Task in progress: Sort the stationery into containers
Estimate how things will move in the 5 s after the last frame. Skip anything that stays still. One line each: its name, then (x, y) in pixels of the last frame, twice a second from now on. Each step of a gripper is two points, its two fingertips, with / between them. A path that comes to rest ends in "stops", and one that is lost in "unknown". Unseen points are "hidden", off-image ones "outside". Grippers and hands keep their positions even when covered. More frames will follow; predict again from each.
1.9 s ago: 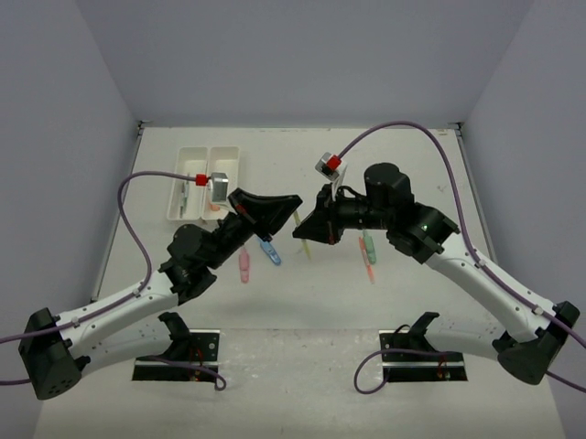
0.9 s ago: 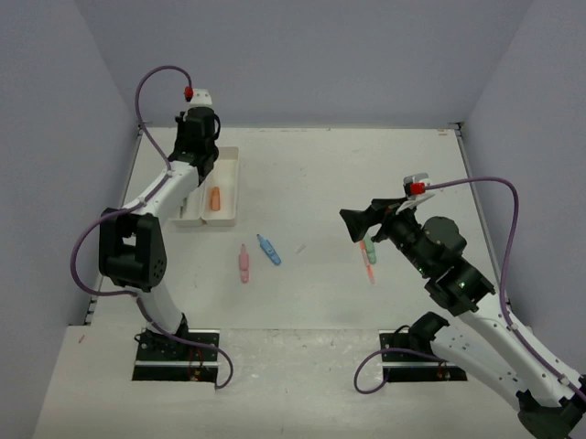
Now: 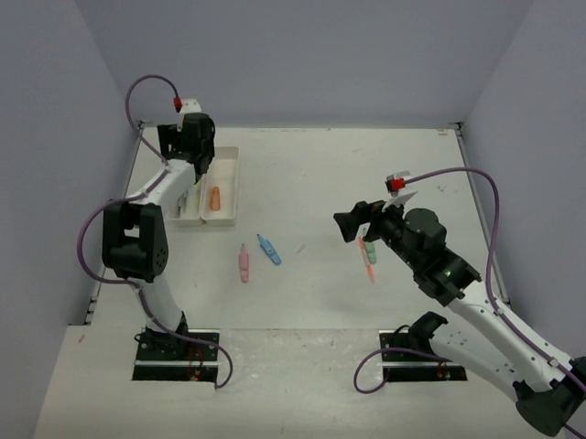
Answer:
robot's left gripper: (166, 150)/(197, 147) (263, 214)/(294, 199) (293, 255)/(318, 241) (291, 247)/(307, 237) (293, 252)/(307, 244) (294, 251)/(304, 245) (296, 247)/(304, 244) (300, 247)/(308, 251) (292, 242)/(312, 255) (282, 239)/(314, 237) (296, 249)/(310, 236)
robot's right gripper: (336, 214)/(366, 205) (367, 200)/(400, 204) (371, 201)/(404, 207) stops

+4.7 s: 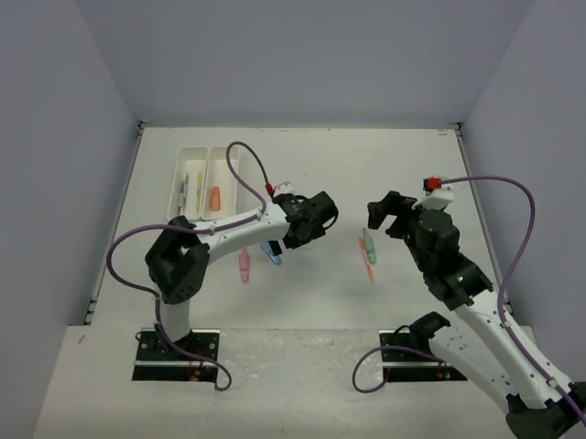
orange pen: (366, 260) (366, 260) (366, 260) (366, 260) (366, 260) (365, 260) (363, 260) (359, 259) (342, 251) (322, 260) (313, 260)
clear pen cap: hidden hidden hidden hidden (233, 220) (237, 230) (240, 236) (241, 234) (256, 222) (287, 213) (305, 213)
robot's left gripper: (280, 247)/(309, 235) (298, 249)/(309, 237) (299, 251)/(303, 245) (297, 246)/(297, 246) (231, 220)/(231, 220) (232, 239)/(233, 239) (239, 239)/(239, 239) (239, 236)/(240, 236) (249, 227)/(249, 227) (295, 204)/(295, 204) (303, 211)/(304, 211)
robot's right gripper: (371, 203)/(403, 209) (371, 205)/(403, 210) (372, 204)/(404, 210) (366, 206)/(397, 209) (360, 247)/(383, 248) (363, 260)/(374, 260) (359, 265)/(369, 266) (357, 261)/(362, 261) (349, 252)/(350, 252) (318, 258)/(318, 258) (311, 256)/(311, 256)

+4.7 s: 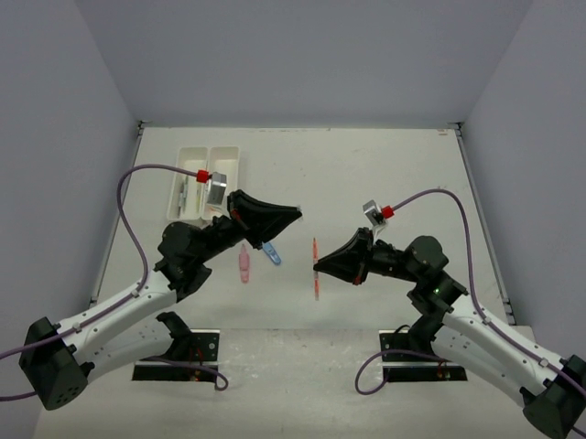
orange pen: (316, 268) (311, 255) (310, 255) (310, 252) (311, 248) (313, 243) (314, 237) (310, 230) (309, 228) (309, 228) (305, 225)
clear pen cap: (300, 212) (308, 214) (309, 213) (310, 213) (311, 213) (312, 212) (312, 210) (309, 203) (308, 200) hidden hidden
robot's left gripper: (299, 210)/(299, 210) (307, 212)/(307, 212) (308, 210)/(308, 211) (308, 210)/(308, 210) (311, 211)/(311, 211) (313, 212)/(313, 212) (313, 216)/(316, 221) (314, 218)/(314, 218) (310, 198)/(318, 216) (313, 191)/(316, 199) (313, 195)/(313, 196)
robot's right gripper: (314, 264)/(314, 263) (311, 252)/(311, 251) (308, 250)/(308, 250) (309, 250)/(309, 249) (311, 245)/(311, 245) (312, 240)/(312, 239) (312, 230)/(312, 230) (301, 238)/(305, 229) (296, 239)/(297, 238) stops

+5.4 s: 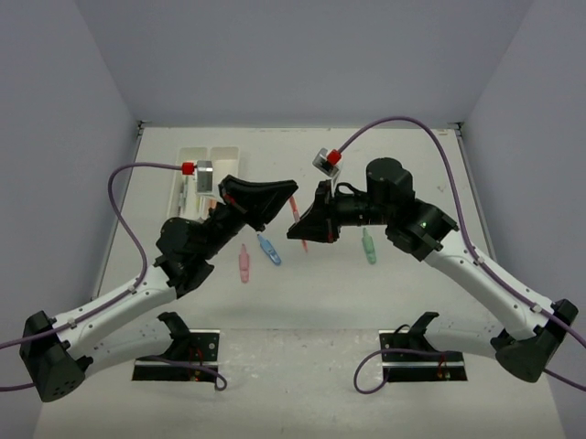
orange pen: (299, 221) hidden hidden hidden (197, 196) stops
blue correction tape: (269, 250) (269, 250) (269, 250) (269, 250) (269, 250) (271, 248) (278, 253) (282, 253) (283, 247) (284, 239) (285, 231)
robot's left gripper: (299, 188)/(300, 189) (279, 154)/(280, 154) (180, 140)/(181, 140) (182, 161)/(189, 161) (171, 132)/(204, 122) (180, 186)/(211, 178) (196, 216)/(224, 211) (265, 235)/(279, 236) (286, 228)/(288, 228) (288, 214)/(289, 214) (286, 202)/(288, 202)
robot's right gripper: (289, 229)/(289, 227) (298, 232)/(314, 212) (336, 225)/(363, 212) (336, 229)/(364, 216) (291, 246)/(314, 233) (268, 253)/(281, 245) (273, 254)/(279, 250) (276, 248)/(282, 244) stops

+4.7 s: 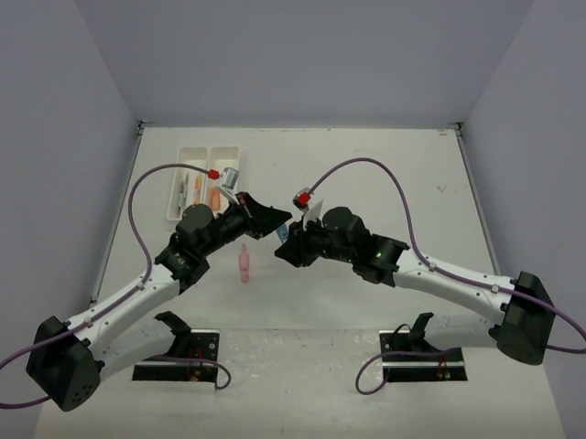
blue correction tape: (284, 236) (284, 231) (283, 232) (286, 234) (291, 241) (293, 241) (292, 240) (293, 238) (294, 239) stops
robot's left gripper: (288, 213)/(290, 213) (286, 202)/(287, 202) (281, 203)/(282, 203) (285, 202)/(286, 202) (294, 214)/(294, 214) (292, 214)/(292, 215) (294, 218)/(295, 218) (298, 218)/(299, 218) (270, 185)/(291, 197) (302, 229)/(302, 234) (302, 232)/(301, 235)
robot's right gripper: (276, 252)/(281, 248) (278, 250)/(283, 246) (276, 253)/(281, 248) (285, 257)/(296, 246) (284, 252)/(290, 247) (284, 258)/(291, 253) (285, 252)/(293, 248) (283, 243)/(285, 242) (288, 251)/(289, 249) (300, 263)/(300, 260) (299, 258)/(300, 255)

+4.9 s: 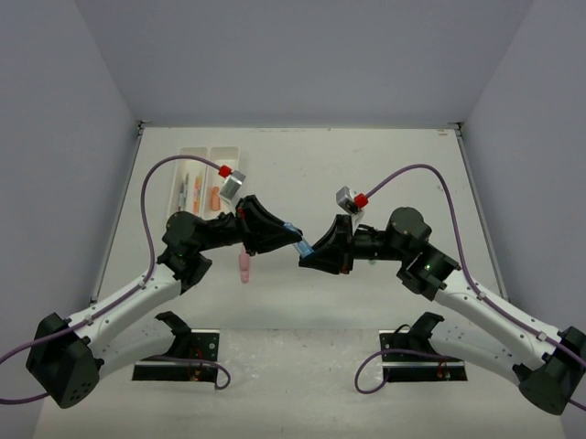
blue correction tape: (299, 241) (296, 234) (293, 228) (294, 230) (299, 232) (295, 236) (269, 203) (211, 178) (218, 182) (226, 187) (226, 187)
robot's left gripper: (301, 233)/(301, 235) (307, 231)/(307, 233) (304, 225)/(304, 228) (296, 208)/(304, 222) (305, 228)/(306, 231) (301, 230)/(301, 232) (274, 195)/(277, 196) (207, 164)/(210, 164) (213, 176)/(219, 176) (201, 163)/(232, 162) (167, 197)/(203, 189)
robot's right gripper: (299, 260)/(300, 257) (293, 246)/(293, 243) (287, 241)/(288, 237) (287, 244)/(287, 241) (292, 247)/(292, 243) (285, 242)/(286, 238) (293, 245)/(308, 223) (332, 231)/(361, 221) (322, 247)/(350, 239) (261, 262)/(289, 255) (234, 271)/(252, 265)

